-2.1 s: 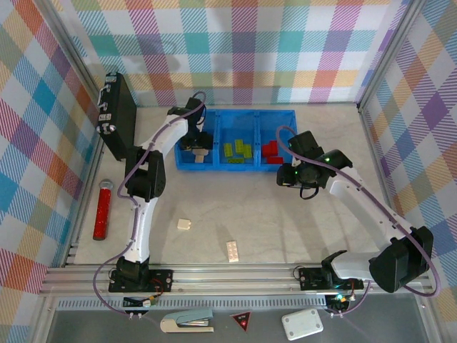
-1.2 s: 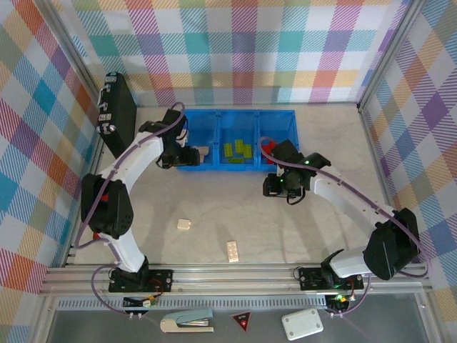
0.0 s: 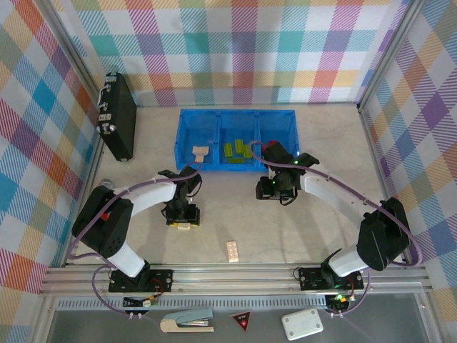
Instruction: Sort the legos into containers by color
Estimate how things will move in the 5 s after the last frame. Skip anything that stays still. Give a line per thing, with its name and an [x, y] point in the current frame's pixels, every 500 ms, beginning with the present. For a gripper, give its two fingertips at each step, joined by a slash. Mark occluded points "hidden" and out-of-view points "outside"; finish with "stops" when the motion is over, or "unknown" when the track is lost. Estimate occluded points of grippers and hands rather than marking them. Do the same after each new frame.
small cream lego brick: [184, 224] [185, 224] [187, 217] [192, 192] [196, 161] [198, 140] [200, 140] stops
robot's left gripper: [179, 225]/[193, 225] [180, 225]/[192, 225] [180, 223]/[192, 223] [188, 192]/[200, 192] [189, 157]/[200, 157] [195, 139]/[205, 139] [195, 140]/[206, 140] [194, 141]/[206, 141] [192, 134]/[204, 133] [187, 145]/[200, 144] [173, 156]/[186, 154]
robot's right gripper: [260, 196]/[271, 197] [260, 197]/[271, 197] [260, 197]/[271, 197] [262, 195]/[273, 195] [264, 195]/[276, 195] [266, 195]/[277, 195] [267, 196]/[278, 196] [267, 195]/[278, 196] [268, 194]/[280, 194] [264, 197]/[275, 197] [241, 214]/[253, 213]

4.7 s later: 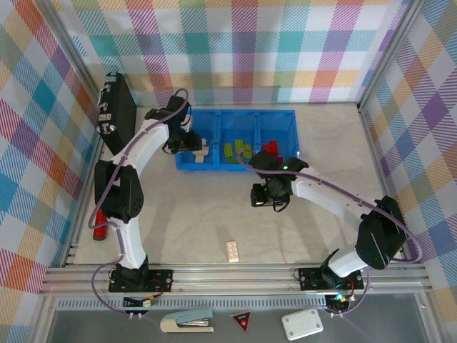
long cream lego brick: [233, 252] [233, 252] [233, 252] [233, 252] [233, 252] [231, 244] [220, 207] [199, 170] [194, 153] [188, 147] [190, 151]
robot's left gripper: [183, 150]/[196, 148] [172, 157]/[185, 155] [163, 169]/[177, 169] [162, 169]/[176, 170] [161, 170]/[175, 170] [156, 168]/[169, 168] [146, 164]/[159, 162] stops
robot's right gripper: [256, 203]/[268, 202] [233, 225]/[245, 223] [224, 242]/[238, 238] [225, 250]/[238, 247] [227, 250]/[236, 248] [226, 240]/[235, 238] [214, 204]/[223, 202] [192, 162]/[200, 159] [189, 148]/[197, 147] [184, 143]/[192, 142] [185, 143]/[196, 142]

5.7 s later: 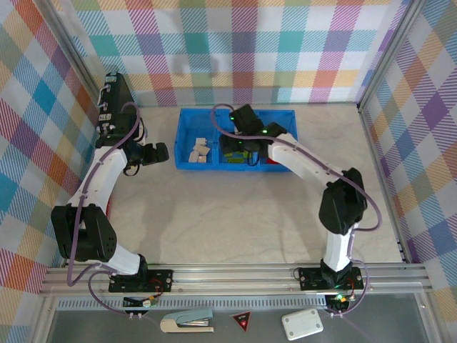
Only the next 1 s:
robot's left gripper: [136, 162]/[162, 156] [134, 178]/[159, 170] [135, 174]/[159, 170]
robot's right gripper: [227, 143]/[247, 139] [296, 151]/[323, 153] [307, 170]/[332, 171]

